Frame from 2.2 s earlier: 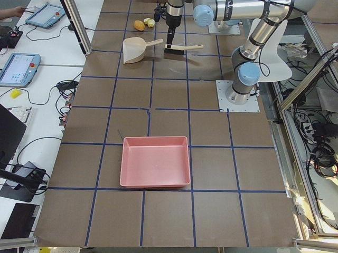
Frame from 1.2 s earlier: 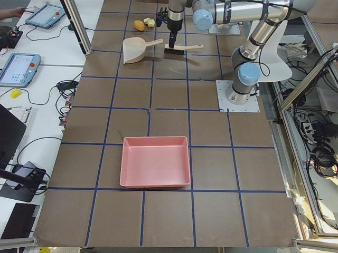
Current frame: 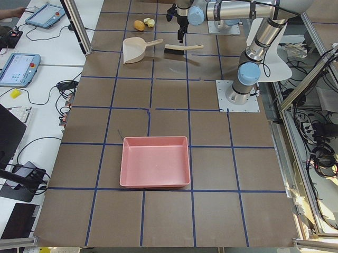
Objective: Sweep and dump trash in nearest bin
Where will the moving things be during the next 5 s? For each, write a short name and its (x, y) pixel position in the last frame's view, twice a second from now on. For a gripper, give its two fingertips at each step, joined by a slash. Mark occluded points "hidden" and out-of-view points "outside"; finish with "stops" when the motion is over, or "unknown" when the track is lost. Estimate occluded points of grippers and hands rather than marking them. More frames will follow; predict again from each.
beige hand brush with black bristles: (180, 49) (180, 49) (180, 49) (180, 49) (180, 49) (180, 49) (180, 49) (179, 48) (179, 45) (180, 43) (183, 43)
robot's left gripper: (181, 44)/(185, 34) (185, 46)/(188, 36) (185, 48)/(186, 39) (187, 49)/(187, 40) (188, 51)/(189, 43) (189, 51)/(190, 44) (191, 52)/(191, 46) (190, 52)/(190, 50) (189, 49)/(190, 47) (194, 43)/(195, 41) (197, 44)/(198, 42)
robot's right gripper: outside outside outside outside outside outside outside outside outside (158, 6)/(158, 1) (155, 27)/(154, 21)

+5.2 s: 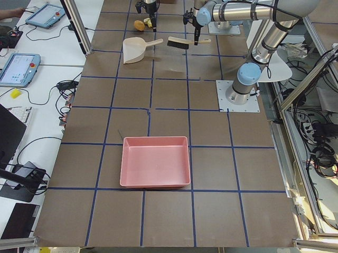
beige hand brush with black bristles: (184, 43) (183, 45) (181, 47) (179, 49) (179, 50) (179, 50) (179, 50) (179, 50) (176, 47) (166, 40) (156, 34)
beige dustpan: (136, 49) (136, 49) (136, 49) (136, 49) (136, 49) (135, 48) (135, 47) (133, 38) (132, 23) (136, 15) (139, 6)
robot's left gripper: (196, 46)/(196, 44) (191, 50)/(192, 49) (191, 51)/(192, 50) (191, 52)/(192, 50) (191, 53)/(191, 52) (190, 55)/(191, 54) (190, 56)/(191, 55) (192, 53)/(193, 52) (190, 52)/(191, 51) (183, 48)/(183, 46) (168, 39)/(169, 37)
robot's right gripper: (156, 33)/(154, 27) (157, 47)/(155, 41) (157, 46)/(155, 40) (157, 47)/(156, 41) (158, 47)/(157, 41) (158, 47)/(157, 42) (157, 46)/(156, 44) (155, 35)/(154, 33) (152, 12)/(150, 11) outside outside

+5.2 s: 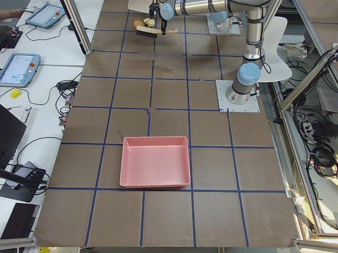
beige hand brush with black bristles: (152, 32) (147, 27) (143, 24) (141, 25) (140, 26) (141, 26) (145, 24) (150, 23) (150, 19) (149, 14) (149, 11)
beige dustpan: (140, 3) (147, 6) (151, 8) (150, 9) (149, 11) stops
orange bread-like lump: (139, 25) (139, 25) (139, 25) hidden hidden hidden hidden (138, 20) (138, 18) (138, 17) (138, 14)
yellow scrap: (151, 23) (151, 23) (151, 23) hidden hidden hidden hidden hidden hidden hidden (145, 17)
robot's left gripper: (165, 35)/(165, 34) (157, 29)/(157, 27) (152, 27)/(152, 26) (149, 27)/(150, 26) (149, 29)/(150, 28) (150, 33)/(151, 31) (154, 33)/(154, 31) (160, 28)/(161, 26) (161, 23)/(162, 22) (160, 19)/(161, 17) (159, 14)/(160, 12)

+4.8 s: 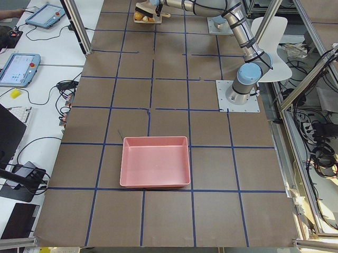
beige hand brush with black bristles: (148, 11) (149, 10) (150, 9) (152, 11) (158, 21) (166, 31) (176, 40) (182, 45) (183, 46) stops
orange bread-like lump: (138, 16) (137, 13) (135, 10) (134, 8) hidden hidden hidden hidden hidden hidden hidden
yellow scrap: (146, 18) (144, 16) (142, 13) (141, 12) hidden hidden hidden hidden hidden hidden hidden
pale tan scrap: (151, 20) (150, 17) (148, 15) (147, 13) hidden hidden hidden hidden hidden hidden hidden
robot's left gripper: (159, 17)/(159, 15) (161, 9)/(162, 7) (164, 8)/(165, 6) (159, 15)/(160, 14) (167, 25)/(167, 23) (183, 34)/(182, 32) (190, 41)/(190, 40) (194, 44)/(194, 42) (196, 46)/(196, 44) (196, 48)/(196, 46) (195, 49)/(195, 47)

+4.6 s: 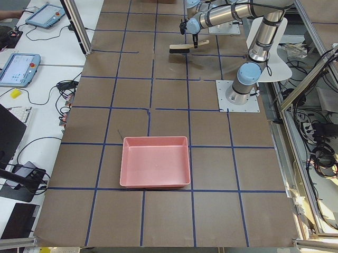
beige dustpan: hidden hidden hidden hidden hidden hidden hidden (140, 0) (132, 3) (130, 9) (130, 16)
robot's left gripper: (196, 48)/(196, 47) (195, 49)/(195, 47) (195, 49)/(195, 47) (195, 49)/(195, 47) (195, 49)/(195, 47) (195, 49)/(195, 47) (196, 50)/(195, 48) (196, 50)/(195, 48) (196, 51)/(195, 46) (195, 51)/(194, 42) (191, 45)/(191, 36)
robot's right gripper: outside outside outside outside outside outside outside outside outside outside (148, 10)/(147, 8)

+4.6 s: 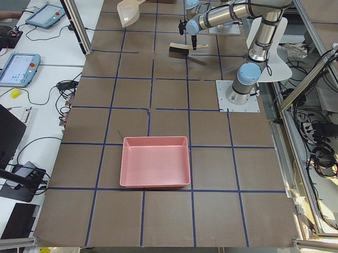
beige dustpan: (129, 11) (130, 18) (130, 26) (131, 33) (133, 39) (135, 46) (135, 49) stops
robot's left gripper: (195, 50)/(194, 41) (190, 43)/(190, 34) (181, 41)/(183, 31) (169, 48)/(173, 38) (168, 51)/(173, 42) (169, 50)/(174, 42) (169, 50)/(174, 42) (167, 50)/(171, 42) (165, 47)/(168, 39) (165, 45)/(168, 36) (167, 44)/(170, 36)
robot's right gripper: (149, 2)/(148, 1) (147, 12)/(147, 10) (148, 18)/(148, 16) (152, 28)/(151, 25) (154, 35)/(154, 33) (155, 42)/(155, 40) (155, 44)/(155, 42) (156, 45)/(156, 43) (156, 46)/(156, 42) (151, 27)/(152, 21) outside

